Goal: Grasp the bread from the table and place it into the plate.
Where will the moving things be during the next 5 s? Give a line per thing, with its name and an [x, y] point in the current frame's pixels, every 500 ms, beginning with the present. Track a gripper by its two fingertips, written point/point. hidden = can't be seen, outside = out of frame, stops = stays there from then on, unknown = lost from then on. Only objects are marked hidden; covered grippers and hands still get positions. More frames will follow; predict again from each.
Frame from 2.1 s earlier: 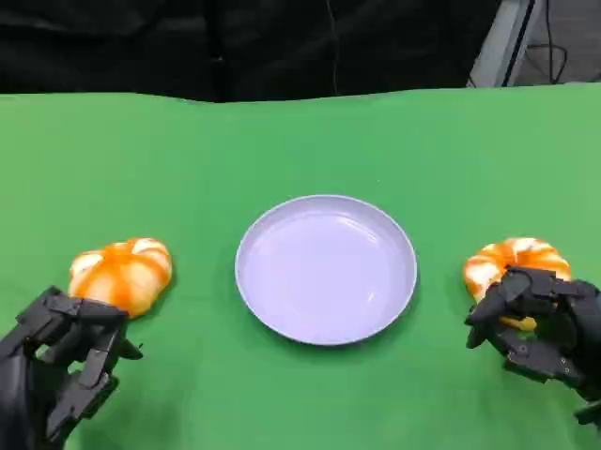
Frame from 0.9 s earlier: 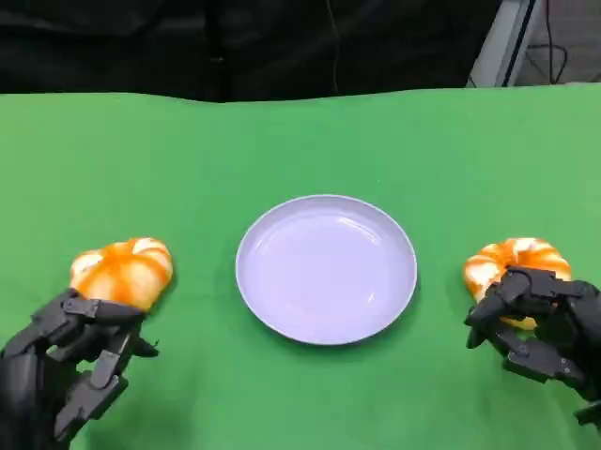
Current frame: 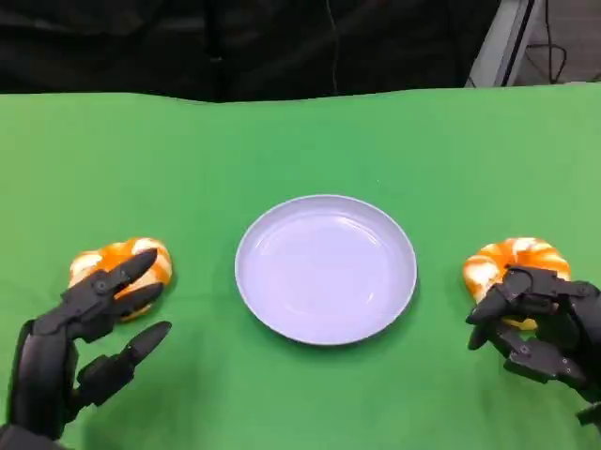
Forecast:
left gripper: [171, 323]/[157, 250] [174, 320]/[161, 244] [170, 310]/[157, 228] [169, 311]/[154, 225] [165, 320]/[145, 225] [167, 323]/[141, 228] [166, 317]/[139, 226] [165, 311]/[137, 224] [173, 314]/[147, 233] [171, 313]/[147, 236] [166, 308]/[149, 236]
right gripper: [485, 326]/[467, 322] [490, 325]/[470, 321] [493, 327]/[473, 321] [495, 329]/[475, 323] stops

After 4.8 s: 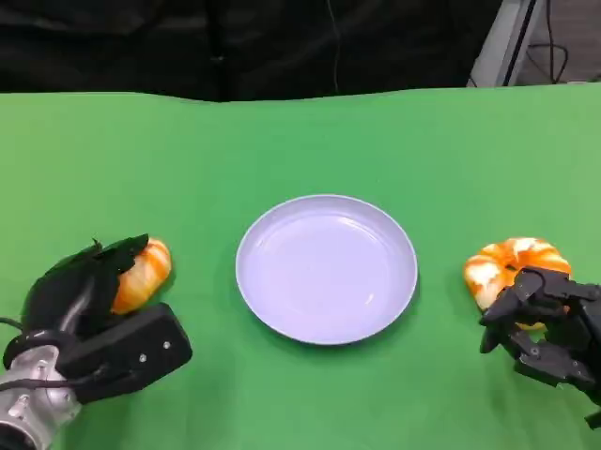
round orange striped bread: [121, 278] [121, 278] [121, 278] [121, 278] [122, 278] [123, 278] [127, 278] [141, 263] [162, 244] [193, 225] [239, 223]
left gripper: [167, 310]/[148, 236] [163, 305]/[150, 236] [162, 304]/[151, 239] [155, 296]/[152, 247] [150, 291]/[152, 255] [151, 294]/[154, 261] [153, 301]/[157, 262] [166, 292]/[172, 252] [185, 278]/[193, 238] [215, 262]/[225, 224] [258, 260]/[271, 222]

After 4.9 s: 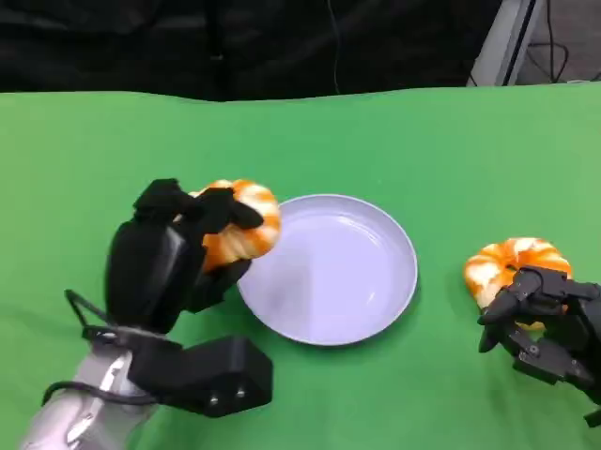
round orange striped bread: [231, 223] [269, 222] [294, 222] [312, 238] [325, 250] [328, 257] [326, 262] [323, 286] stops
left gripper: [251, 261]/[263, 222] [288, 260]/[303, 222] [311, 258]/[326, 223] [327, 273]/[343, 238] [337, 286]/[357, 245] [339, 294]/[364, 240] [339, 297]/[362, 224] [328, 290]/[340, 197] [325, 265]/[325, 172] [309, 255]/[302, 158] [293, 244]/[280, 143]

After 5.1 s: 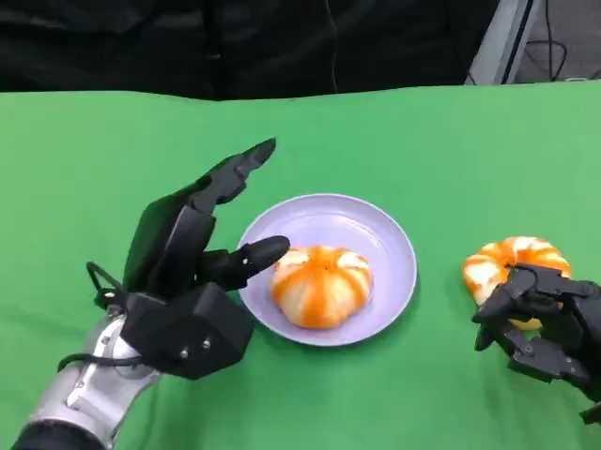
left gripper: [289, 242]/[275, 140] [281, 239]/[267, 137] [270, 241]/[254, 137] [250, 247]/[231, 146] [215, 247]/[192, 149] [199, 265]/[173, 171] [182, 281]/[155, 193] [163, 292]/[137, 210] [154, 297]/[133, 226] [154, 302]/[156, 257] [148, 322]/[178, 304]

